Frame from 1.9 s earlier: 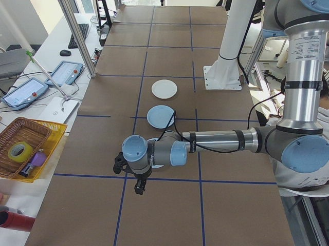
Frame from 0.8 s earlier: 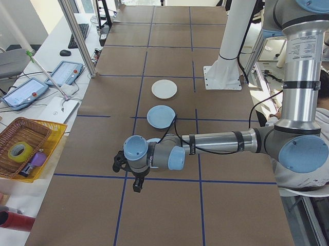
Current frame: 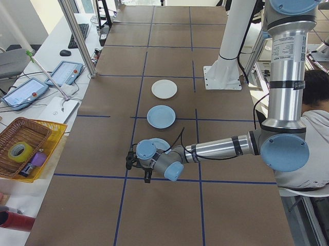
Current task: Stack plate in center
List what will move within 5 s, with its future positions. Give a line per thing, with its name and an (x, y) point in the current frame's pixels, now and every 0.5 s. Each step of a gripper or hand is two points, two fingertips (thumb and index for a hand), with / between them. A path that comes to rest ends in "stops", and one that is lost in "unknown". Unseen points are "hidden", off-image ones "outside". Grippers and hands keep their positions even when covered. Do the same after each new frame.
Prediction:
light blue plate: (157, 153) (158, 152) (159, 151) (160, 150) (154, 137) (154, 128) (159, 120) (161, 116) stops
robot gripper: (147, 182)/(149, 178) (150, 180)/(151, 175) (153, 177)/(154, 173) (155, 174)/(156, 170) (150, 162)/(152, 158) (151, 151)/(153, 147) (155, 139)/(157, 136) (158, 131)/(159, 127) (157, 122)/(159, 118) (156, 107)/(157, 103) (158, 105)/(159, 101)

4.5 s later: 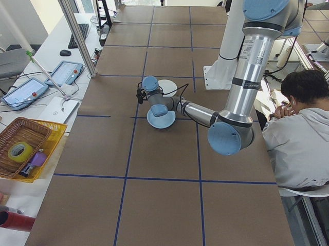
white plate: (164, 89) (164, 89) (164, 89) (164, 89) (163, 87) (162, 85) (161, 84) (161, 101) (162, 110) (162, 114) (161, 115)
robot gripper: (156, 107)/(157, 103) (158, 105)/(159, 101) (160, 103)/(161, 100) (162, 101)/(163, 98) (161, 101)/(162, 98) (159, 101)/(160, 98) (158, 100)/(159, 97) (158, 120)/(159, 117) (159, 128)/(160, 125) (157, 134)/(159, 130) (155, 138)/(156, 134)
human hand: (288, 108)/(283, 105) (288, 108)/(283, 105) (288, 108)/(284, 105) (288, 109)/(284, 106) (280, 111)/(276, 110) (272, 113)/(268, 113) (264, 115)/(261, 117) outside outside outside outside

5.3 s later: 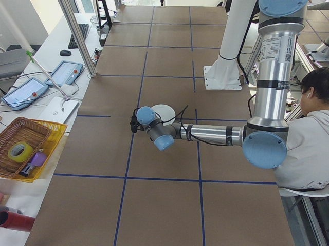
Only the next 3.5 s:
robot gripper: (153, 140)/(155, 136) (142, 165)/(143, 161) (134, 183)/(136, 179) (133, 190)/(135, 186) (133, 194)/(135, 189) stops

